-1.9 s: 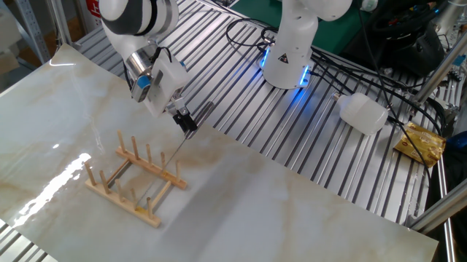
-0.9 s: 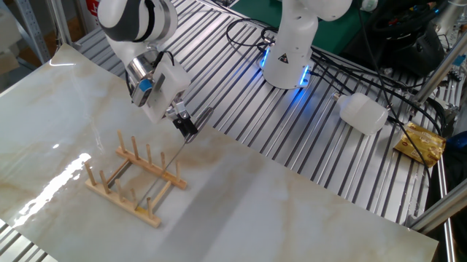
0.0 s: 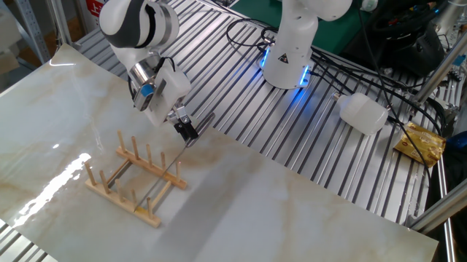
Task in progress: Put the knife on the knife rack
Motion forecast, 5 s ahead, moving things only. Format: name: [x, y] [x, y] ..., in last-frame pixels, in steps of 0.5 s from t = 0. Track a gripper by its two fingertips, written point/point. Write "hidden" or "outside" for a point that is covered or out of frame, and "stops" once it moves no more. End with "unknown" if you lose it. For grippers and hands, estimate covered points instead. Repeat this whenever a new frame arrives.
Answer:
steel knife: [177, 159] [174, 161] [173, 162] [173, 163] [172, 165] [172, 167] stops
gripper: [193, 143]/[196, 140] [191, 145]/[193, 142] [189, 146]/[192, 143] [189, 147]/[192, 145] [189, 149]/[191, 146] [188, 151]/[191, 148] stops

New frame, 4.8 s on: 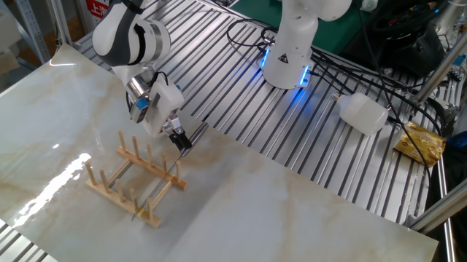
gripper: [188, 153]/[190, 150] [187, 153]/[190, 150] [187, 153]/[189, 151] [187, 153]/[189, 151] [183, 157]/[194, 146] [182, 152]/[193, 142] [179, 151]/[190, 141] [174, 148]/[186, 138] [170, 142]/[182, 133] [163, 133]/[178, 126] [175, 134]/[194, 133]

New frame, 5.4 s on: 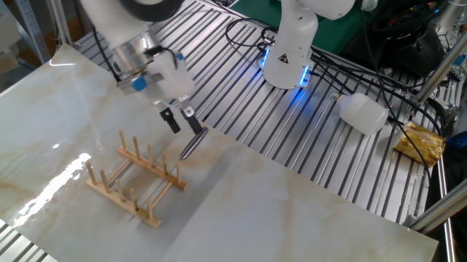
gripper: [179, 133]/[198, 133] [187, 124]/[210, 130] [192, 114]/[219, 126] [196, 104]/[227, 120] [201, 94]/[235, 114] [201, 94]/[235, 114] [201, 94]/[235, 114] [204, 95]/[233, 112] [217, 109]/[217, 109] [219, 106]/[219, 106] [225, 99]/[225, 99]

